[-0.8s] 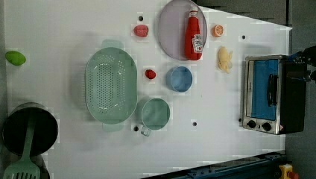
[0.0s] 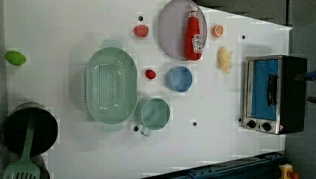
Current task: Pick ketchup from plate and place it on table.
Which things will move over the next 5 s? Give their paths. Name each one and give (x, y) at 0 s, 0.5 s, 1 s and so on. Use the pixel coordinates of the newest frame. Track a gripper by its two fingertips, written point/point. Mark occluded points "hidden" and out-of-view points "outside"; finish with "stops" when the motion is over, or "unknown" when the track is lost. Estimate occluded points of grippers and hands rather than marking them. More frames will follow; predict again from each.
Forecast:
red ketchup bottle: (194, 36) (194, 36) (194, 36) (194, 36) (193, 35) (191, 33) (192, 31) (219, 30) (243, 34) (241, 60) (238, 87)
black two-finger gripper: (295, 79)/(307, 99) (237, 62)/(251, 79) (212, 60)/(227, 71) (195, 54)/(210, 61) (186, 46)/(201, 50) (178, 40)/(191, 42) (180, 38)/(190, 40) (206, 36)/(216, 37) (229, 39)/(239, 40) (227, 65)/(237, 67) (225, 92)/(234, 93)

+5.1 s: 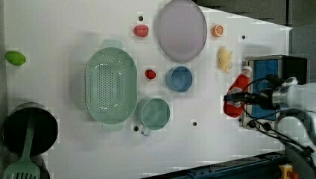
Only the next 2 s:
red ketchup bottle: (238, 93) (214, 95) (207, 96) stops
black two-finger gripper: (224, 98)/(234, 100) (207, 99)/(219, 102) (227, 96)/(240, 99) (262, 93)/(275, 94) (291, 89)/(305, 90)

